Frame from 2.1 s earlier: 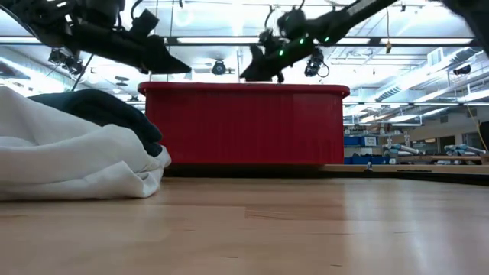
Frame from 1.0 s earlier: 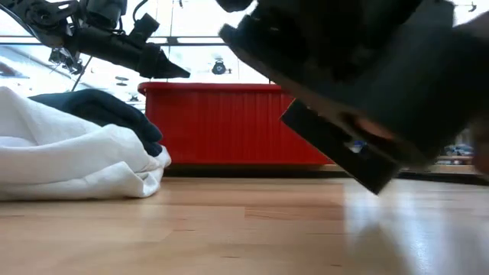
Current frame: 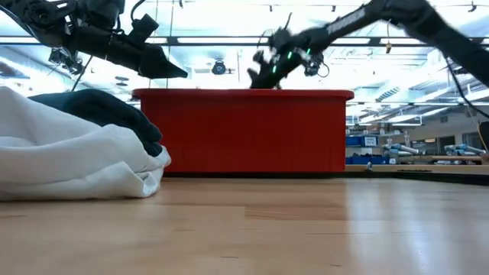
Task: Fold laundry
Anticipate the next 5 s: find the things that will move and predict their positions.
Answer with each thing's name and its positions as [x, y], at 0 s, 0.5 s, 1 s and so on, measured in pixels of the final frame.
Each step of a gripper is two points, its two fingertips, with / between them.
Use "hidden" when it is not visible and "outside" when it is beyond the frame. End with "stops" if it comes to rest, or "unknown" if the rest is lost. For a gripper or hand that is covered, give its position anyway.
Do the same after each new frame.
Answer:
black shirt: hidden hidden [241, 63] [260, 52] [312, 95] [348, 133] [348, 140] [348, 145] stops
robot's left gripper: [184, 74]/[188, 75] [184, 74]/[187, 74] [173, 26]/[174, 21] outside outside [166, 19]/[159, 2] [160, 12]/outside [149, 44]/[120, 25] [186, 117]/[162, 120] [204, 155]/[202, 148] [196, 181]/[196, 172]
robot's right gripper: [245, 95]/[245, 95] [245, 18]/[245, 18] outside outside outside outside outside outside/[339, 0] [331, 81]/[336, 81] [331, 66]/[332, 69] [303, 76]/[301, 74]

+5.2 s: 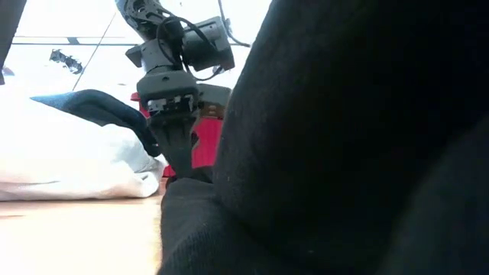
black shirt: [348, 145] [341, 145] [267, 134] [220, 128] [224, 127] [265, 117] [288, 113] [256, 105] [209, 115] [191, 131] [243, 143]
robot's left gripper: [189, 186]/[187, 178] [183, 191]/[183, 191] [226, 32]/[226, 32] outside outside outside outside outside outside outside outside
robot's right gripper: [296, 83]/[295, 80] [292, 82]/[292, 80] outside/[291, 2] outside outside outside outside outside outside [305, 53]/[297, 63] [320, 187]/[317, 174]

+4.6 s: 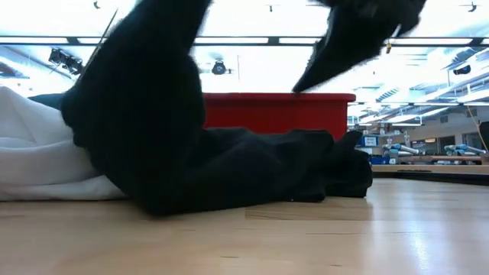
black shirt: [191, 134] [256, 145] [264, 156] [272, 167] [277, 172] [266, 145] [255, 104] [267, 108] [274, 109] [270, 107] [247, 116]
robot's left gripper: outside outside [213, 83]/[196, 81] [182, 86]/[173, 88] [156, 77]/[145, 75] [155, 76]/[144, 72] [163, 67]/[157, 63] [176, 56]/[168, 47] [231, 53]/[230, 39] [247, 43]/[246, 42] outside
robot's right gripper: [302, 91]/[296, 95] [330, 183]/[330, 168] [313, 99]/[316, 100] [242, 133]/[247, 134] [237, 189]/[239, 184] [231, 78]/[232, 78] outside outside outside outside outside

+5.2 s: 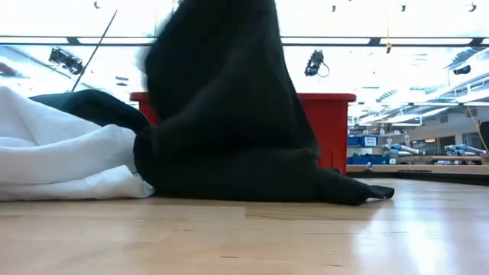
black shirt: [233, 122] [233, 125] [240, 119] [252, 107] [248, 112] [244, 118] [248, 116] [284, 87] [302, 71] [292, 75] [283, 80]
robot's right gripper: outside [266, 121]/[265, 124] [341, 167]/[345, 158] [307, 28]/[310, 35] [228, 105]/[236, 105] [209, 175]/[222, 167] [241, 183]/[241, 183] outside outside outside outside

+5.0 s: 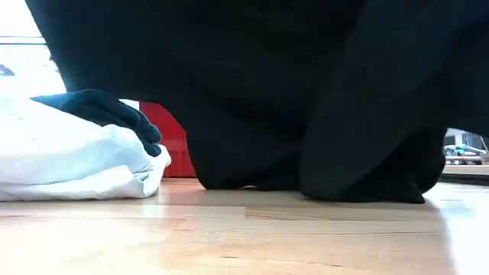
black shirt: [283, 80] [297, 101] [310, 122] [309, 130] [306, 134] [306, 134] [306, 131] [275, 106] [261, 100] [269, 118] [277, 128]
robot's left gripper: outside outside outside outside [225, 93]/[223, 106] [236, 124]/[231, 131] [238, 130]/[236, 148] [166, 13]/[166, 12] outside [150, 49]/[130, 55] [160, 67]/[144, 75]
robot's right gripper: outside outside outside [338, 21]/[340, 23] [333, 13]/[334, 14] [335, 9]/[336, 10] [334, 7]/[335, 9] outside outside [345, 16]/[346, 18] [318, 28]/[319, 30]

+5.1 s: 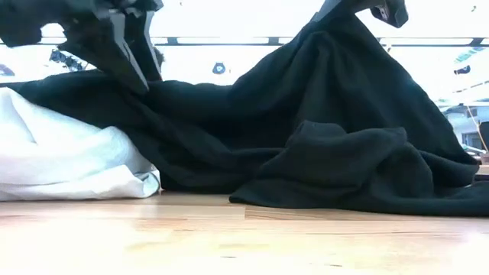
black shirt: [279, 130] [271, 107] [267, 69] [241, 88] [215, 107] [210, 111] [210, 111] [191, 118] [191, 134] [195, 145] [195, 145]
robot's left gripper: [159, 81]/[146, 90] [170, 19]/[169, 19] outside outside outside outside outside outside outside [181, 59]/[176, 60] [175, 113]/[174, 114]
robot's right gripper: [319, 25]/[321, 26] outside outside outside [290, 64]/[292, 71] [279, 110]/[280, 121] [258, 105]/[258, 107] [265, 106]/[269, 114] [265, 127]/[274, 126] [263, 124]/[273, 126] [259, 113]/[268, 116]

